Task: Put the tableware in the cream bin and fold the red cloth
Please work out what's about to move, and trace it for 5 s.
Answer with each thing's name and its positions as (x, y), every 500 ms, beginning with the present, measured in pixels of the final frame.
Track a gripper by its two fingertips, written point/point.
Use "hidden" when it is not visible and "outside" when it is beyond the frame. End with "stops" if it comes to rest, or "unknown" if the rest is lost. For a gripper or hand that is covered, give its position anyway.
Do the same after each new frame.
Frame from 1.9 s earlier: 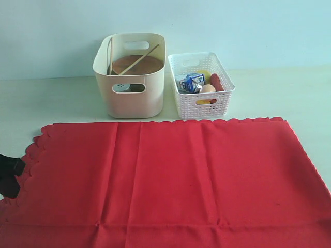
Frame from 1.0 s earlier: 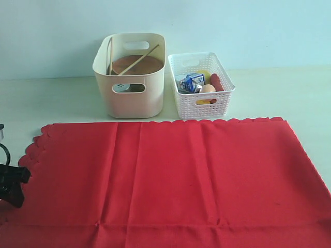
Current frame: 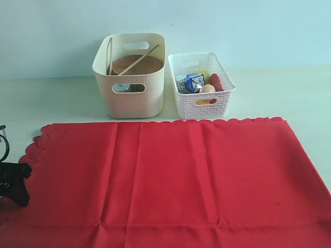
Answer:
red scalloped cloth: (167, 187) (167, 186) (165, 185) (150, 184) (141, 182) (147, 180) (160, 178) (186, 180) (208, 186) (212, 187) (212, 187)
robot's left gripper: (11, 210)/(41, 204) (38, 208)/(62, 202) (56, 184)/(57, 183) (26, 161)/(27, 161) (26, 143)/(28, 143) (49, 126)/(51, 126) (101, 109)/(103, 109) (186, 117)/(187, 117) (242, 161)/(244, 161) (253, 185)/(263, 188) (248, 182)/(290, 198)
robot's right gripper: outside outside outside outside (287, 162)/(287, 162) (255, 186)/(256, 186) (252, 189)/(253, 189) (252, 188)/(252, 188) (252, 188)/(252, 188) (256, 187)/(256, 187) (314, 113)/(314, 113)

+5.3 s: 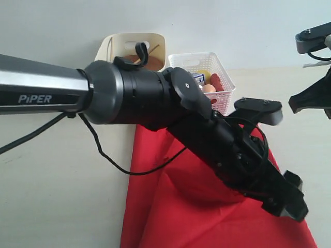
robot's left gripper: (282, 194)/(329, 220) outside (253, 202)/(294, 240) (175, 155)/(205, 163) (232, 209)/(262, 208) (253, 241)/outside (196, 197)/(199, 199) (174, 193)/(174, 194) (178, 212)/(178, 212) (178, 215)/(179, 215) (178, 215)/(178, 215)
robot's right gripper: (327, 113)/(327, 113) outside (325, 113)/(325, 113) (298, 111)/(298, 111) (295, 110)/(296, 110) (269, 128)/(270, 128) (231, 158)/(231, 158) (204, 186)/(204, 186) (212, 174)/(212, 174) (232, 157)/(232, 157) (269, 132)/(270, 132)

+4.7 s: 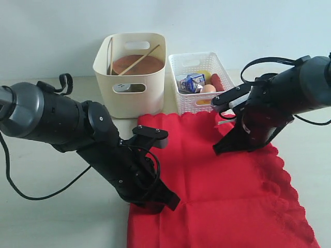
red scalloped cloth: (215, 184) (215, 184) (215, 184) (215, 183) (215, 183) (215, 183) (215, 183) (216, 183) (250, 185) (271, 184) (289, 176)
robot's left gripper: (178, 215)/(178, 215) (176, 211)/(177, 212) (176, 137)/(176, 137) (55, 92)/(55, 92) outside outside outside outside outside outside outside
robot's right gripper: (246, 146)/(246, 146) (273, 128)/(273, 128) (280, 155)/(313, 154) (260, 181)/(300, 185) (261, 183)/(300, 184) (256, 192)/(294, 195) (249, 195)/(282, 201) (266, 198)/(268, 198) (312, 208)/(315, 208) outside outside

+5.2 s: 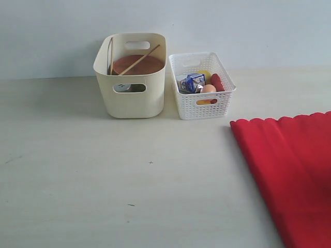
red scalloped cloth: (295, 174) (301, 161) (297, 146) (291, 128) (285, 111) stops
robot's right gripper: outside outside outside outside (326, 100)/(326, 102) (327, 95)/outside outside outside stops

